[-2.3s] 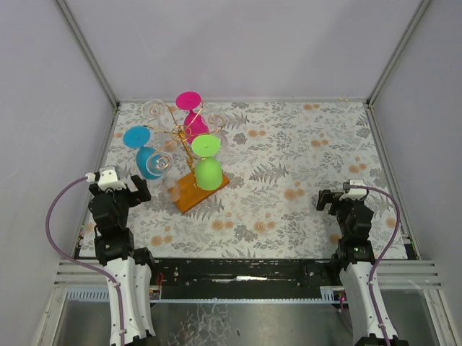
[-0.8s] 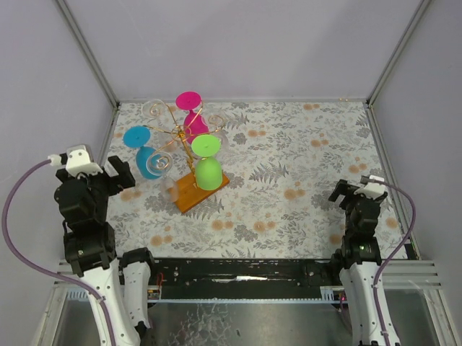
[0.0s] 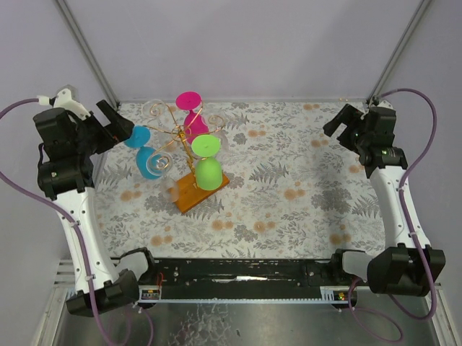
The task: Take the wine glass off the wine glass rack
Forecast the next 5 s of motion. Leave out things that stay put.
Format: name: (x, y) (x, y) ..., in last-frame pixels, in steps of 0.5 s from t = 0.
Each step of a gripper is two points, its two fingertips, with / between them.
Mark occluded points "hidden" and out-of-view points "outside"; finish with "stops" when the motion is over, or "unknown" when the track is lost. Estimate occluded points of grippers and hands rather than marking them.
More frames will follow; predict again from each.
blue wine glass: (145, 154) (145, 154) (145, 154) (145, 154) (145, 154) (142, 149) (140, 145) (143, 141) (151, 141) (155, 146) (153, 152)
robot's left gripper: (107, 135)/(132, 122) (102, 144)/(111, 125) (122, 146)/(124, 132) (129, 149)/(130, 140) (135, 146)/(135, 143) (134, 142)/(134, 142) (131, 137)/(131, 137) (131, 131)/(131, 130) (142, 131)/(142, 130) (145, 137)/(145, 136) (145, 143)/(145, 143)
robot's right gripper: (325, 127)/(346, 139) (315, 128)/(334, 139) (313, 130)/(331, 142) (313, 133)/(330, 145) (313, 134)/(330, 146) (312, 135)/(330, 147) (312, 134)/(330, 147) (312, 137)/(330, 150) (313, 138)/(331, 151) (313, 140)/(331, 154) (313, 142)/(331, 155)

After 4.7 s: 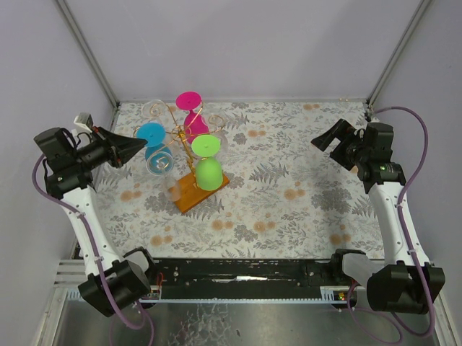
blue wine glass: (156, 149) (150, 154) (132, 140) (112, 121) (122, 106) (186, 100) (249, 93) (283, 114) (297, 131) (302, 136) (306, 140)
robot's left gripper: (147, 141)/(147, 140) (142, 145)/(142, 145) (134, 148)/(135, 148) (115, 136)/(115, 135) (126, 104)/(126, 104) (178, 82)/(178, 83) (250, 115)/(250, 115) (273, 152)/(273, 152) (280, 161)/(280, 162) (285, 167)/(285, 168) (288, 170)/(288, 170)
robot's right gripper: (313, 141)/(331, 154) (313, 142)/(330, 155) (313, 136)/(331, 148) (313, 133)/(332, 145) (314, 123)/(332, 136) (307, 109)/(323, 120) (310, 98)/(325, 109) (314, 99)/(330, 105) (309, 112)/(324, 116) (307, 115)/(320, 119) (305, 120)/(317, 126)

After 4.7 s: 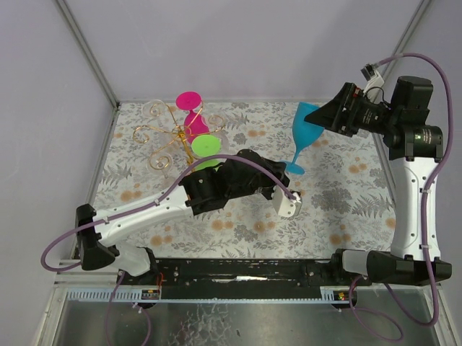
blue wine glass: (304, 138) (309, 141) (328, 136) (325, 131) (318, 129) (315, 136) (316, 140) stops
robot's left gripper: (286, 168)/(286, 168) (289, 171)/(289, 172) (301, 131)/(302, 155) (253, 57)/(277, 79) (189, 72)/(218, 88) (180, 87)/(207, 101) (185, 91)/(210, 105) (175, 83)/(203, 94) (145, 76)/(157, 63) (134, 92)/(139, 73) (141, 105)/(143, 91)
robot's right gripper: (305, 118)/(318, 124) (306, 121)/(317, 126) (325, 112)/(345, 118) (319, 130)/(340, 130) (310, 118)/(330, 116) (307, 127)/(328, 127) (308, 133)/(331, 133) (325, 114)/(352, 116) (327, 104)/(355, 105) (313, 115)/(338, 116) (310, 115)/(334, 116)

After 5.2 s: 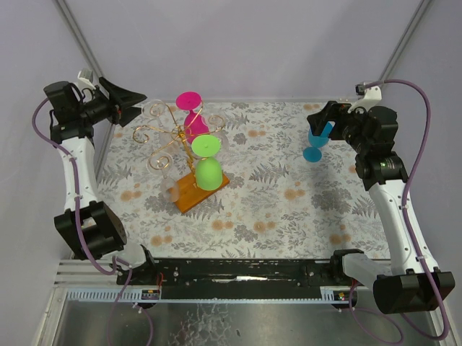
clear champagne flute: (161, 129) (161, 129) (161, 129) (161, 125) (164, 122) (167, 121) (161, 115) (147, 107) (133, 100) (160, 72) (212, 67)
robot's left gripper: (142, 107)/(144, 95) (145, 110)/(146, 103) (146, 108)/(146, 107) (146, 105)/(146, 104) (146, 100)/(146, 99) (155, 100)/(155, 99) (154, 103)/(154, 103) (143, 112)/(143, 112) (121, 99)/(121, 99) (152, 66)/(153, 66) (220, 80)/(220, 80)
robot's right gripper: (309, 117)/(333, 117) (308, 117)/(332, 117) (308, 117)/(332, 118) (308, 117)/(332, 118) (308, 117)/(332, 117) (309, 118)/(333, 119) (309, 119)/(333, 119) (308, 119)/(333, 119) (308, 119)/(332, 119) (308, 116)/(332, 117) (312, 88)/(338, 90)

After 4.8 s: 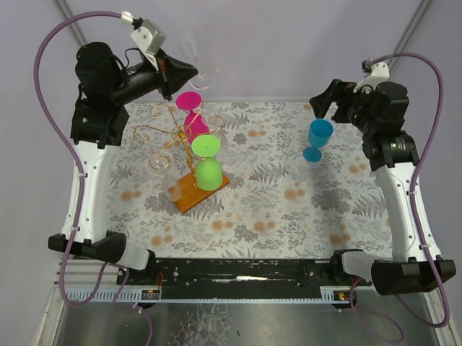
clear champagne flute: (194, 58) (248, 86) (278, 128) (284, 140) (288, 146) (305, 134) (332, 131) (345, 137) (350, 142) (349, 142) (347, 139)
robot's left gripper: (196, 68)/(197, 69) (250, 116)/(250, 117) (272, 160)/(272, 161) (273, 175)/(273, 176) (274, 184)/(274, 184) (277, 148)/(277, 175) (253, 84)/(271, 107) (228, 66)/(247, 79) (217, 70)/(236, 79) (214, 72)/(233, 81) (215, 77)/(233, 86)
robot's right gripper: (311, 100)/(336, 102) (308, 71)/(330, 73) (293, 90)/(307, 94) (288, 108)/(303, 115) (289, 117)/(298, 122) (302, 106)/(316, 109) (337, 101)/(356, 103) (348, 115)/(368, 117) (350, 119)/(368, 121) (348, 119)/(364, 122) (343, 120)/(365, 125)

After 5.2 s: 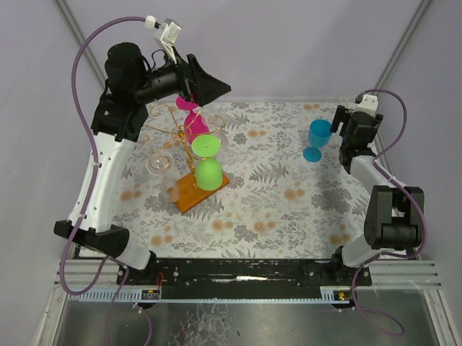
robot's left gripper: (212, 77)/(229, 85) (172, 66)/(188, 60) (175, 76)/(183, 64) (159, 72)/(167, 59) (127, 79)/(135, 66) (121, 88)/(126, 74) stops
robot's right gripper: (341, 120)/(366, 126) (362, 91)/(392, 100) (331, 84)/(356, 91) (311, 93)/(328, 102) (251, 97)/(263, 107) (226, 105)/(231, 114) (221, 110)/(223, 116) (219, 114)/(220, 116) (219, 114)/(219, 114) (224, 112)/(224, 112) (225, 111)/(225, 111)

